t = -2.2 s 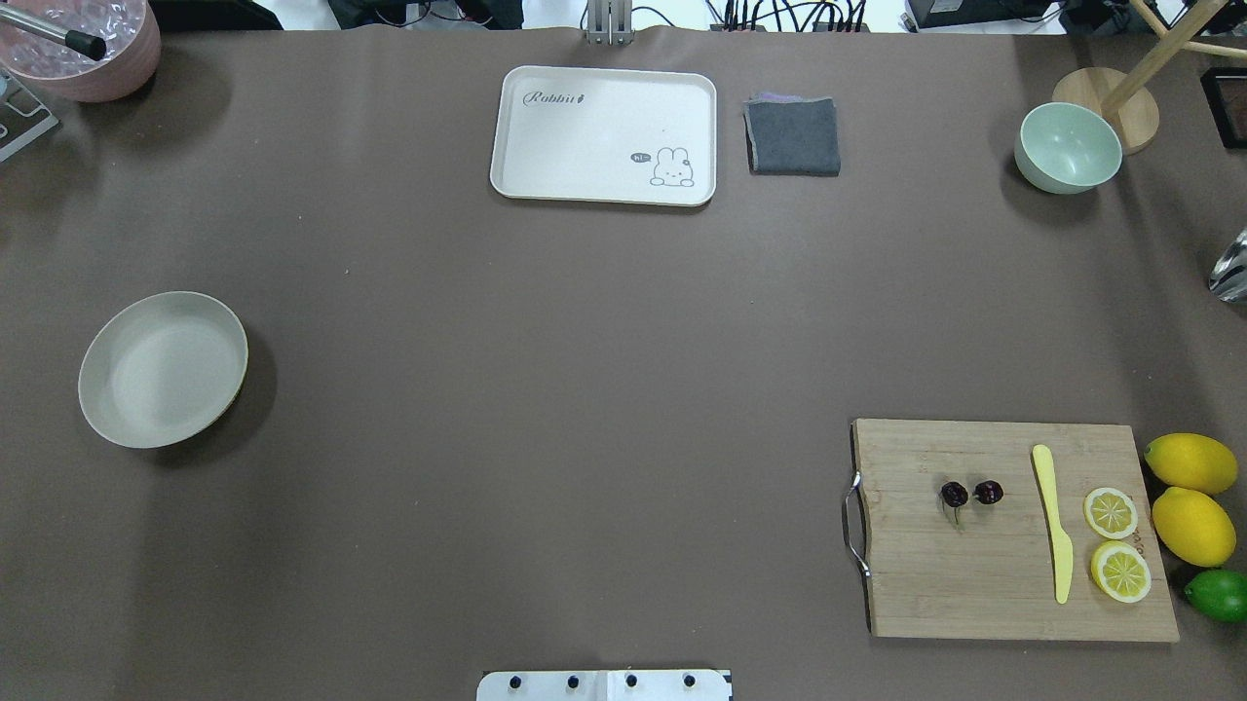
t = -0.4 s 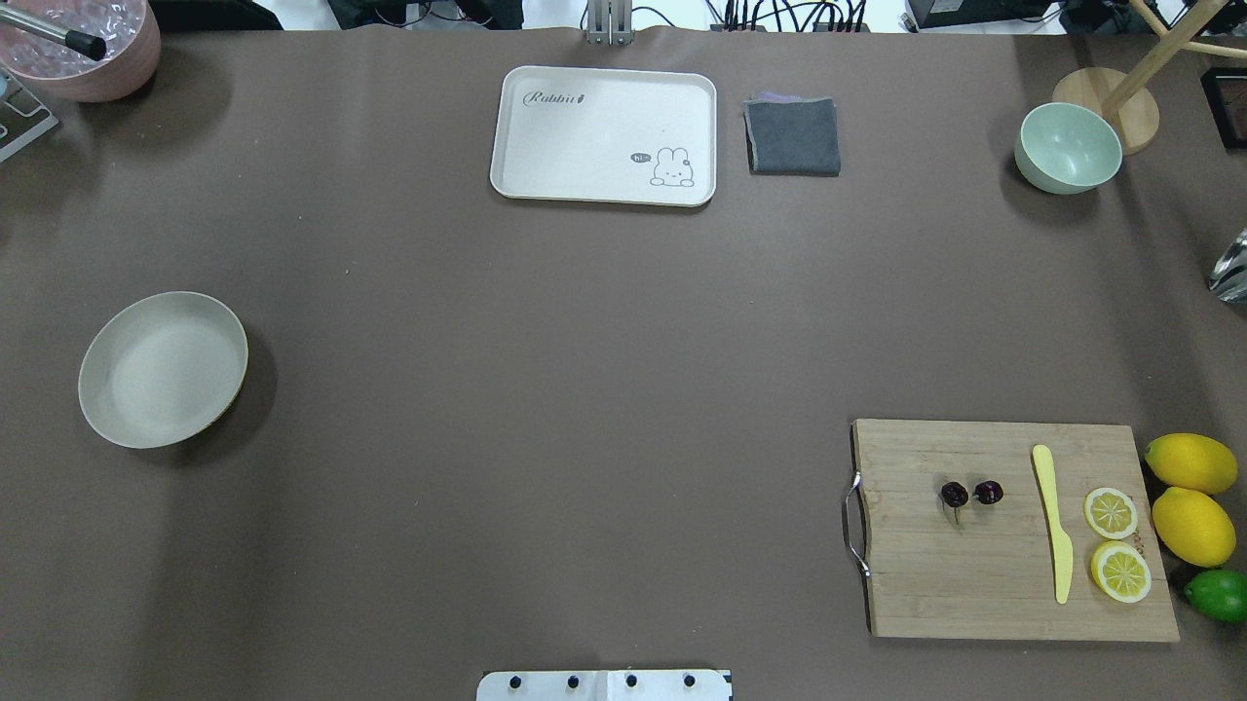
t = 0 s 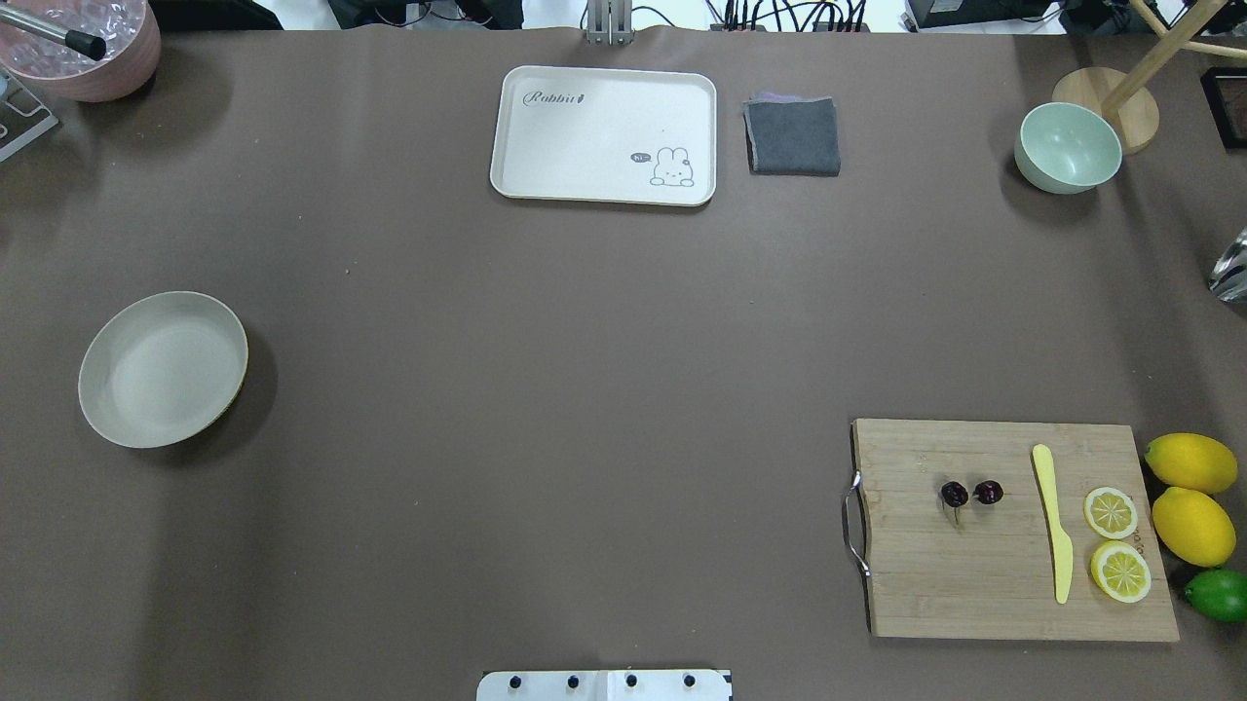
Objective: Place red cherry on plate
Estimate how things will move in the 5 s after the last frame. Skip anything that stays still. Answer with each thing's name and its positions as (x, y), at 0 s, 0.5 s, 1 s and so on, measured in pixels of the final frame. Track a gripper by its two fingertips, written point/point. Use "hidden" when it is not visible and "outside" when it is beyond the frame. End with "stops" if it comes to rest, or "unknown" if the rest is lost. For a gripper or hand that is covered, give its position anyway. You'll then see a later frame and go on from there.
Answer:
round cream plate: (164, 370) (164, 370) (164, 370) (164, 370) (164, 370) (161, 371) (153, 376) (153, 387) (162, 393) (171, 395) (205, 380)
robot's left gripper: outside outside outside outside outside/(35, 351) (29, 387)/(102, 387) (29, 401)/(94, 402) (63, 397)/(101, 395) (91, 399)/(97, 398) (91, 399)/(97, 398) (109, 383)/(114, 382)

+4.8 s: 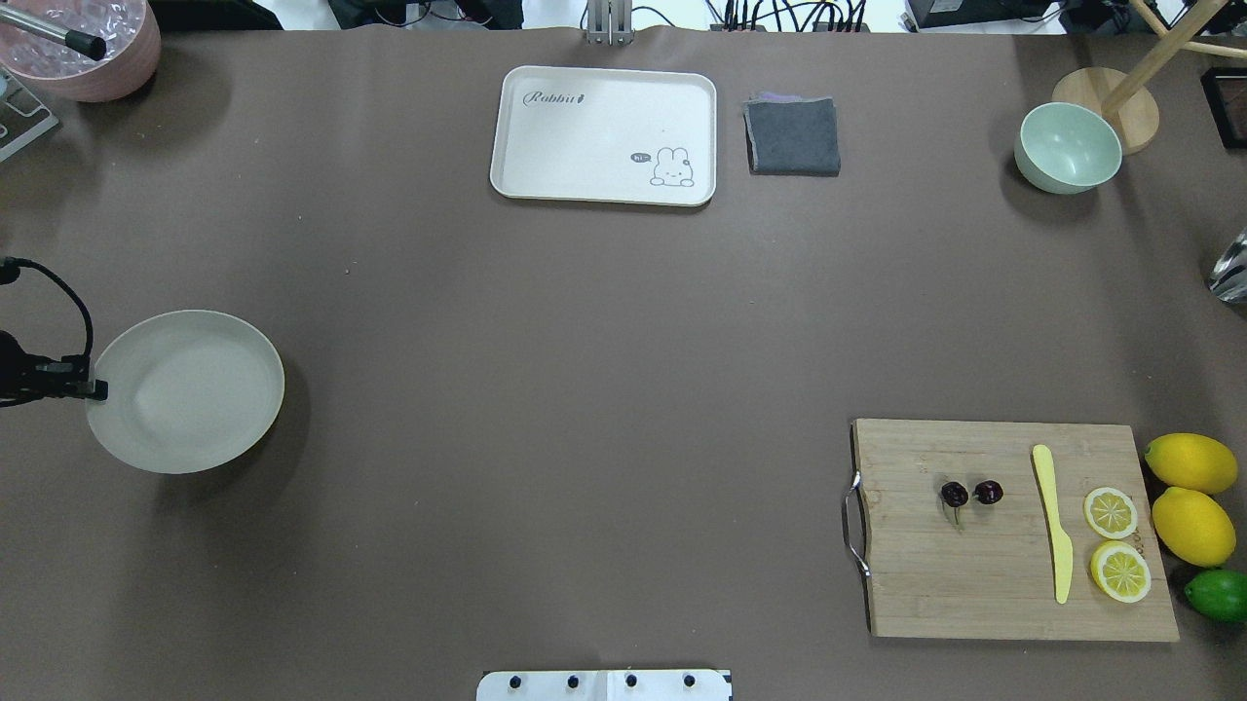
round cream plate: (185, 391) (231, 365) (341, 356) (469, 384) (535, 428) (596, 470) (596, 482) (596, 493) stops
robot's left gripper: (100, 390)/(105, 389) (136, 368)/(140, 367) (250, 348)/(254, 347) (398, 395)/(402, 394) (472, 449)/(477, 448) (509, 475)/(513, 474) (514, 493)/(518, 492) (508, 495)/(515, 494) (478, 496)/(538, 487) (441, 469)/(522, 460) (323, 405)/(405, 401)

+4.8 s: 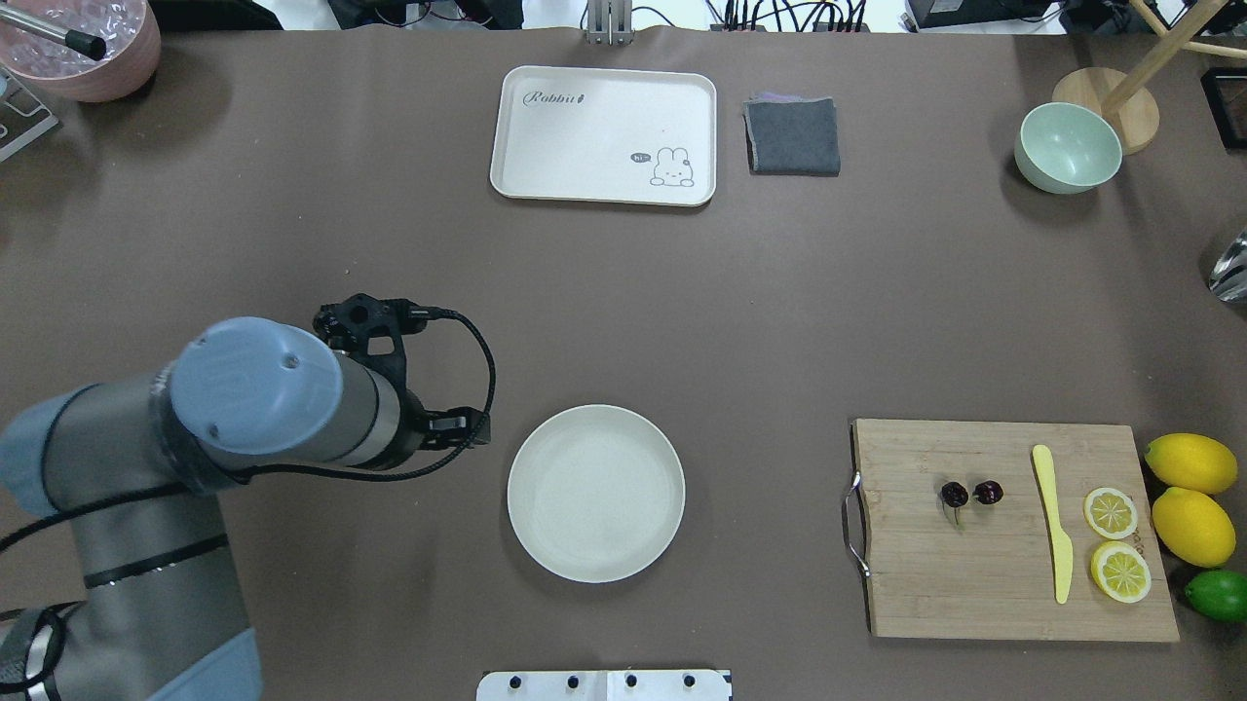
robot's left gripper: (386, 441)/(467, 435) (186, 354)/(267, 353) outside/(43, 318) outside outside outside outside outside stops
robot's right gripper: outside outside outside outside outside (1125, 347)/(1223, 328) (988, 415)/(1078, 389) (956, 471)/(1041, 447) (955, 466)/(1030, 448) (939, 477)/(1012, 464) (936, 496)/(1009, 485)

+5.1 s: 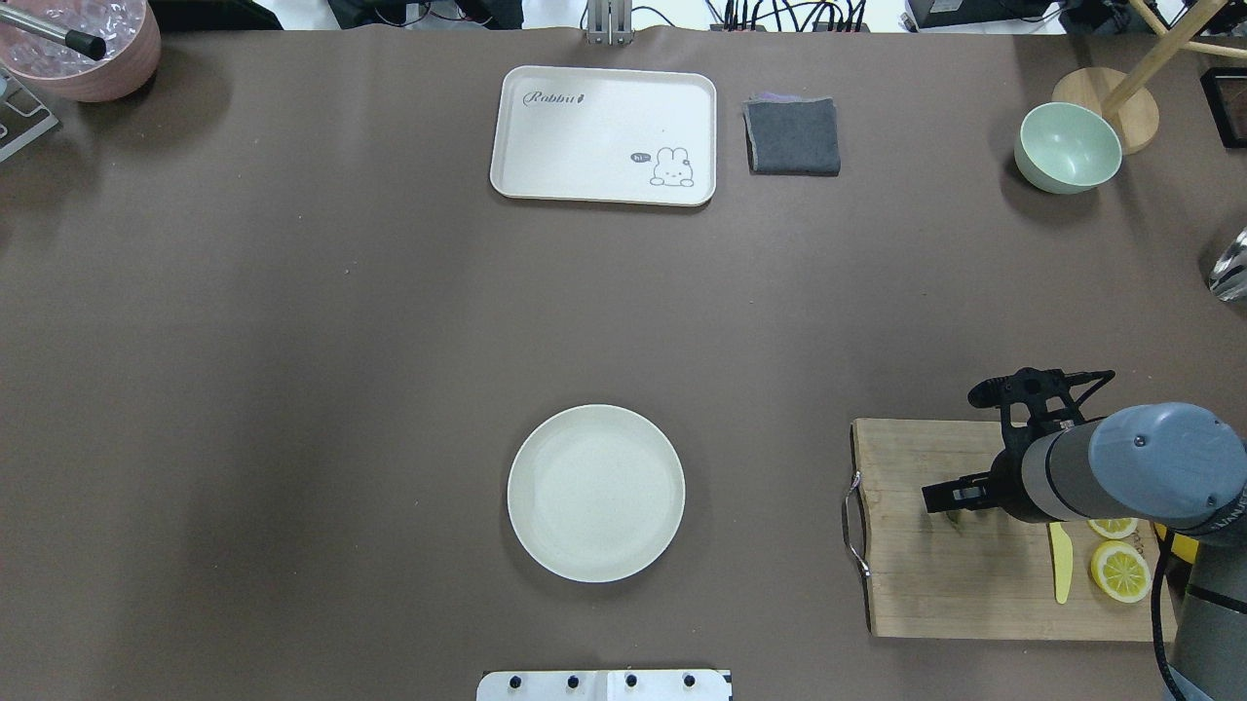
pair of dark red cherries: hidden hidden hidden hidden (996, 430) (984, 366) (910, 343) (786, 363) (660, 409) hidden hidden
robot's right gripper: (938, 497)/(1010, 486) (949, 501)/(1012, 490) (958, 500)/(994, 494) (953, 492)/(989, 488) (981, 436)/(1020, 436) (962, 358)/(1009, 360) (887, 346)/(937, 344) (772, 367)/(821, 362) (664, 410)/(708, 404) (613, 473)/(653, 466) (583, 503)/(620, 496)

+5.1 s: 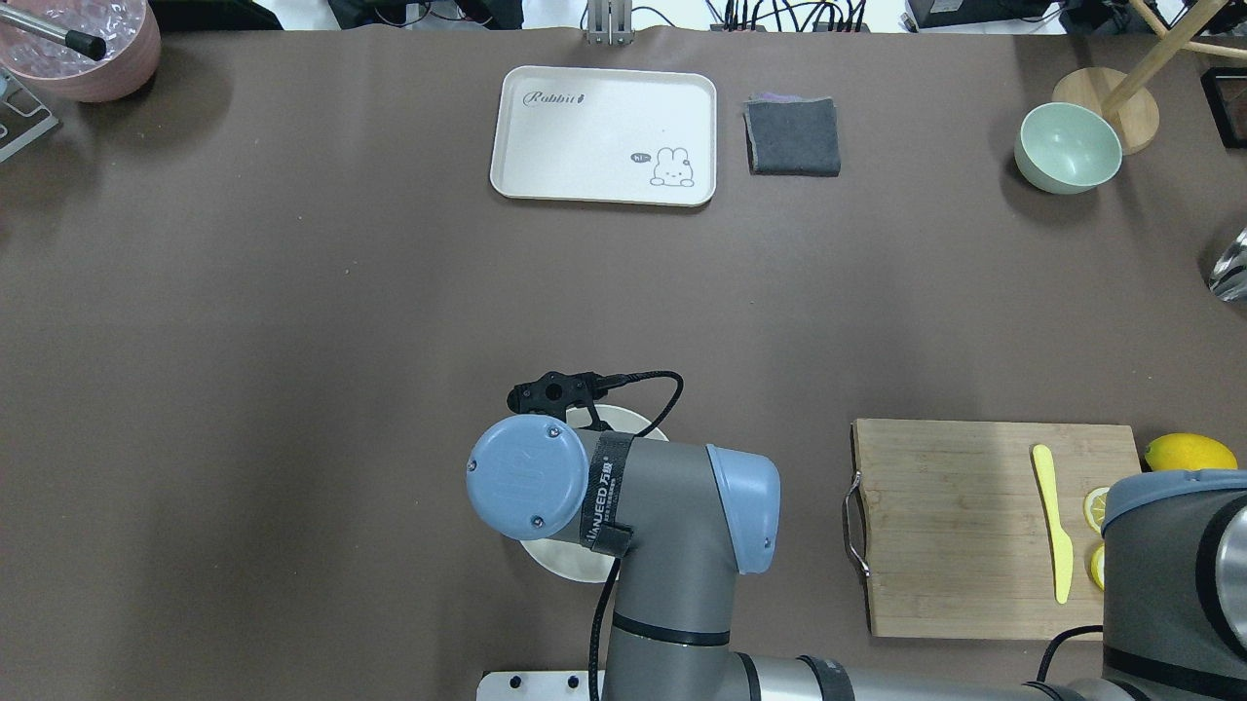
robot's right gripper: (582, 503)/(618, 496) (580, 502)/(615, 495) (555, 500)/(627, 486) (560, 482)/(644, 467) (662, 416)/(753, 396) (846, 321)/(935, 294) (1049, 263)/(1140, 232) (1234, 227)/outside outside outside outside

